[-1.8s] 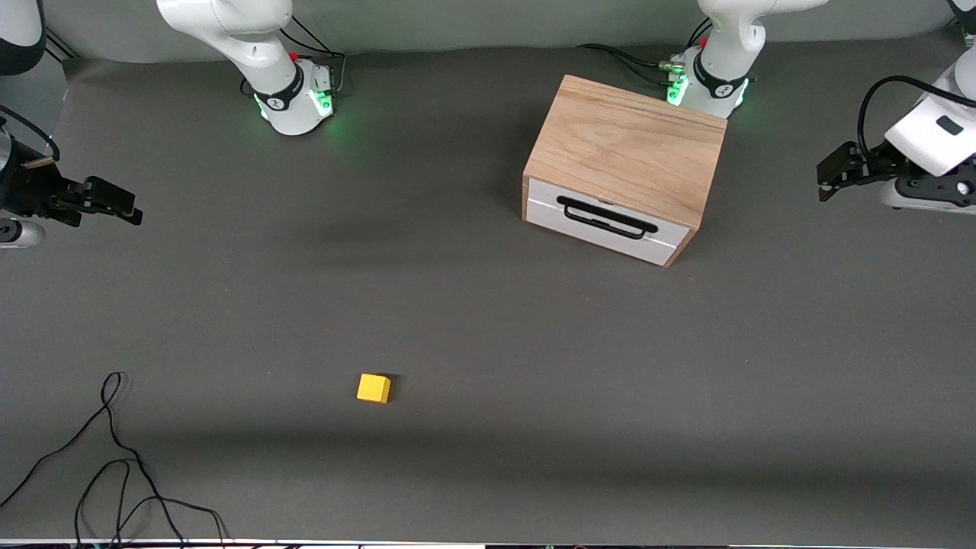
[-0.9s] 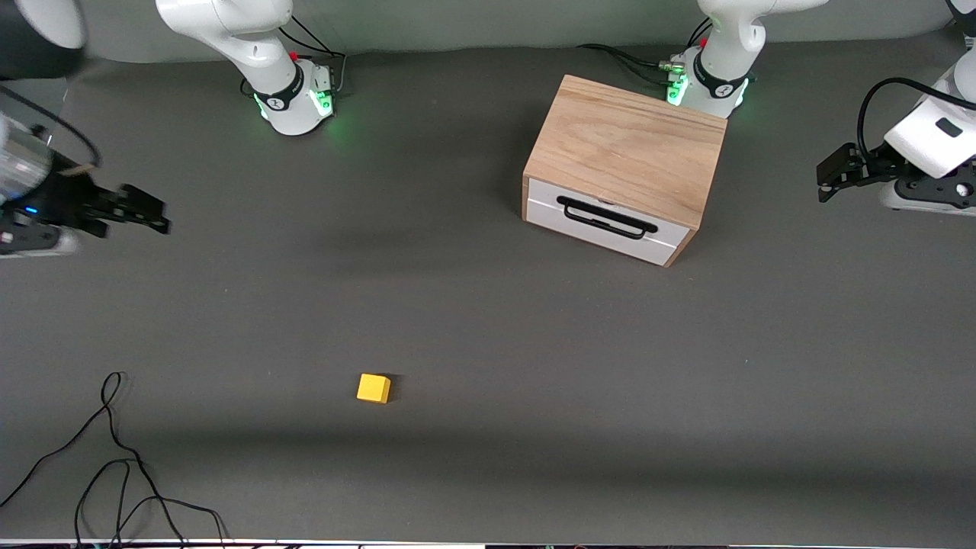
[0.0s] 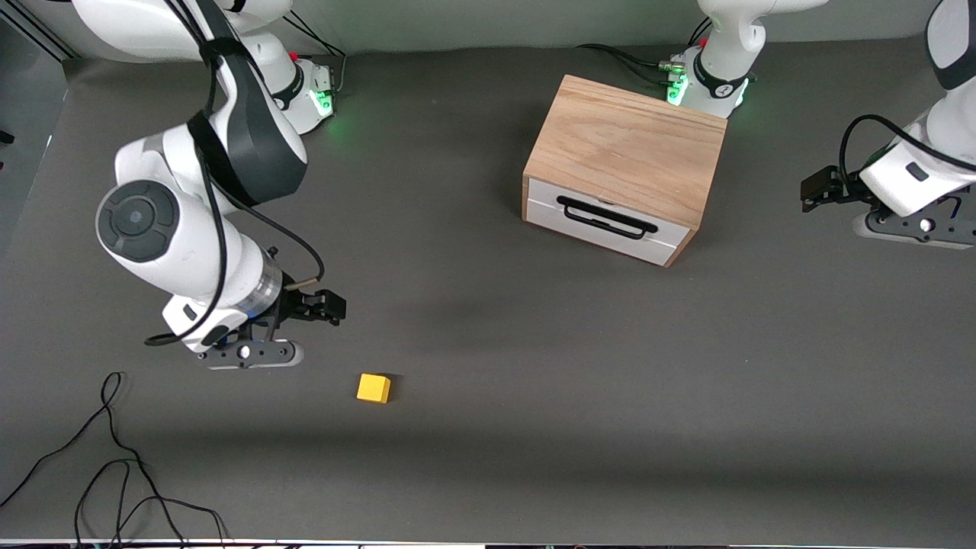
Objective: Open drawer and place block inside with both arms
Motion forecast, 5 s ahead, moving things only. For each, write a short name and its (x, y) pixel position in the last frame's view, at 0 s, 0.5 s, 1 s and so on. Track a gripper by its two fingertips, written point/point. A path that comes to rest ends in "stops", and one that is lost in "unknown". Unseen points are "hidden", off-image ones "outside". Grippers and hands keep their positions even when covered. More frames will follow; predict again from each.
yellow block: (374, 387) (374, 387) (374, 387) (374, 387) (374, 387) (373, 388) (360, 381) (294, 338) (220, 286) (161, 235) (151, 220)
robot's left gripper: (807, 206)/(870, 213) (814, 195)/(874, 201) (795, 186)/(851, 182) (738, 231)/(782, 205) (671, 257)/(702, 220) (605, 263)/(631, 227) (595, 259)/(621, 224) (593, 267)/(617, 233) (578, 272)/(603, 240) (576, 273)/(601, 241) (568, 296)/(593, 263)
robot's right gripper: (280, 323)/(334, 320) (315, 347)/(364, 345) (341, 368)/(385, 370) (350, 382)/(391, 386) (354, 388)/(394, 391) (361, 391)/(386, 394) (357, 390)/(380, 392) (304, 353)/(333, 354) (193, 293)/(225, 292) (147, 233)/(179, 232) (142, 224)/(173, 224)

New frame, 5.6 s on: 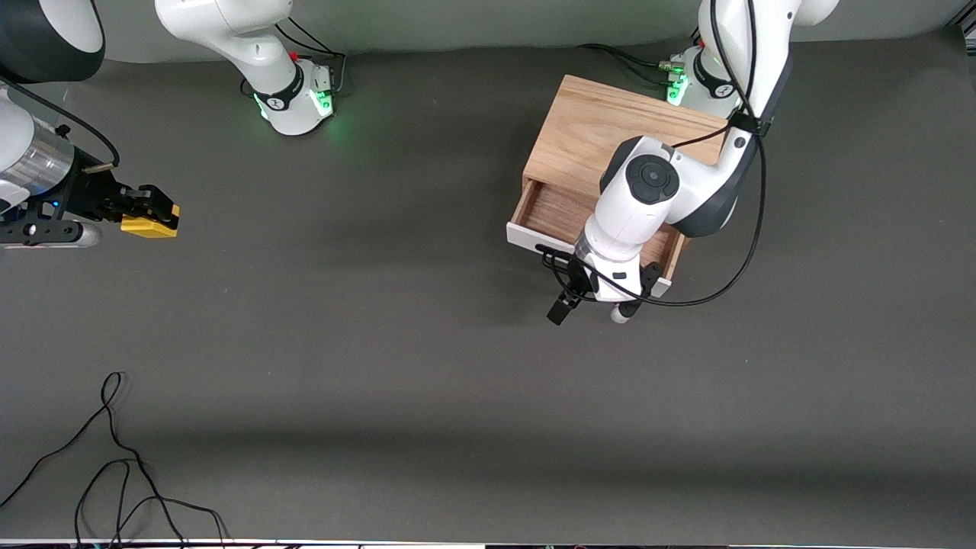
yellow block: (151, 221) (151, 222) (161, 222) (226, 210) (325, 194) hidden hidden hidden hidden hidden (555, 224)
robot's left gripper: (554, 320)/(577, 290) (557, 321)/(586, 293) (627, 245)/(675, 228) (735, 200)/(800, 203) (752, 201)/(817, 202) (801, 205)/(868, 203) (802, 210)/(869, 208) (811, 214)/(878, 211) (828, 198)/(899, 198) (818, 194)/(889, 201) (822, 194)/(893, 201)
robot's right gripper: (143, 225)/(174, 224) (144, 225)/(175, 224) (150, 226)/(181, 225) (203, 217)/(233, 218) (325, 194)/(356, 198) (461, 195)/(489, 204) (534, 212)/(559, 222) (540, 223)/(564, 234) (541, 221)/(565, 231) (540, 228)/(563, 238) (536, 219)/(576, 237)

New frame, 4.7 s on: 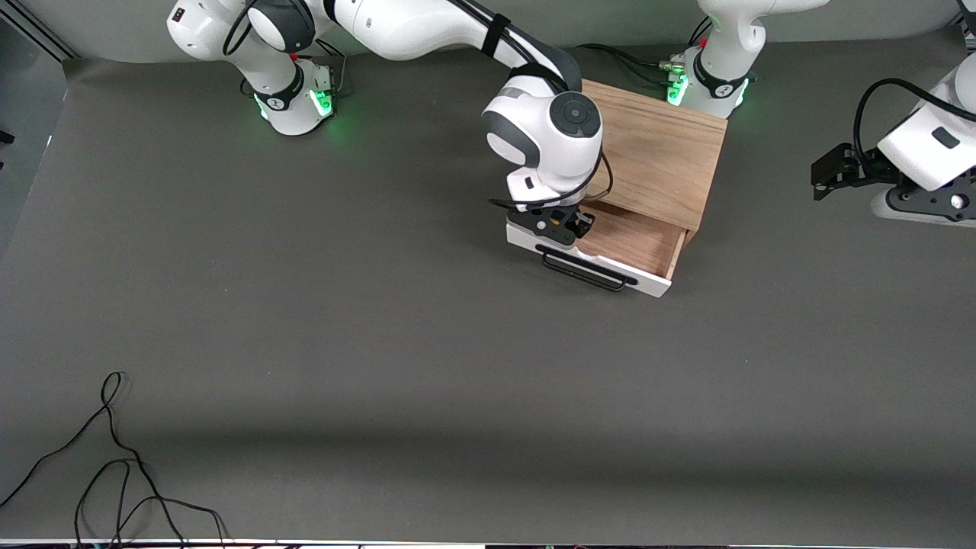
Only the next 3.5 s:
robot's right gripper: (539, 227)/(564, 238) (532, 210)/(574, 228) (457, 168)/(508, 189) (296, 204)/(355, 215) (127, 220)/(182, 225) (84, 230)/(140, 231) (64, 237)/(122, 236) (61, 237)/(119, 236)

